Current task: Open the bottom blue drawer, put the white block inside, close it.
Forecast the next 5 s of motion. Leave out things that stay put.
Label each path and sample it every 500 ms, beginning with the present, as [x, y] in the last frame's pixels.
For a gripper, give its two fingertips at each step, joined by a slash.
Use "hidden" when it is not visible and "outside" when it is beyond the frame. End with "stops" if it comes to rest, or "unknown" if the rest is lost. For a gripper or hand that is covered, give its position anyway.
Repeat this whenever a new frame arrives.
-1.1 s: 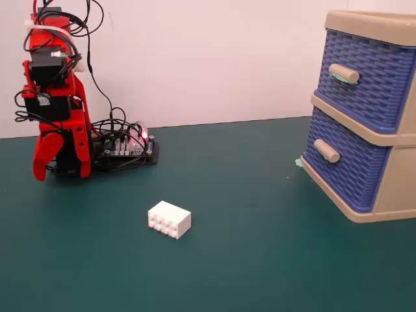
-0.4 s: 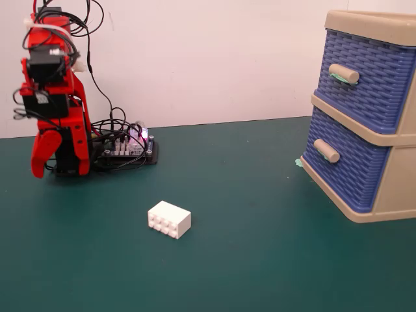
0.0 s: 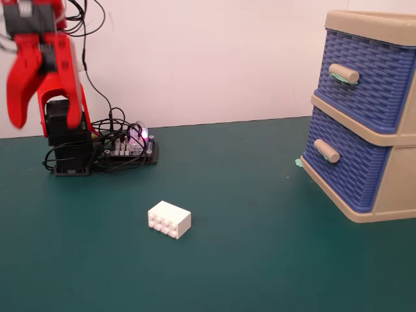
blue drawer with beige handle: [374, 157] [374, 157] [374, 157] [374, 157] [374, 157] [349, 158] [319, 159] [313, 159] stops
gripper: [33, 137]/[73, 133] [235, 166]/[255, 143] [297, 171]/[300, 143] [336, 160]/[335, 132] [345, 147]/[345, 136] [311, 150]/[312, 145] [267, 156]/[272, 138] [171, 123]/[196, 103] [164, 181]/[183, 168] [173, 228]/[192, 212] [178, 252]/[196, 235]

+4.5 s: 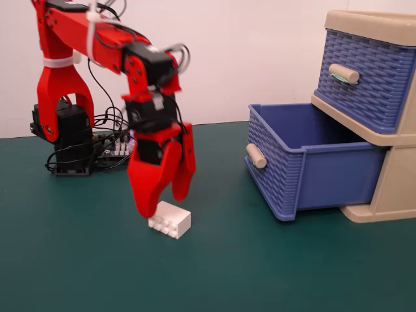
white block: [170, 220] [170, 219] [185, 187] [250, 70] [289, 123] hidden hidden hidden hidden hidden hidden
blue drawer with beige handle: [313, 159] [313, 159] [313, 159] [313, 159] [313, 159] [313, 159] [315, 159] [336, 158] [374, 157] stops
gripper: [173, 228]/[192, 212] [178, 252]/[196, 235] [183, 226]/[195, 217] [301, 55]/[314, 40] [317, 104]/[330, 92] [256, 66]/[280, 45] [234, 127]/[262, 115] [280, 156]/[303, 142] [338, 156]/[354, 135] [227, 50]/[258, 24] [12, 175]/[49, 172]

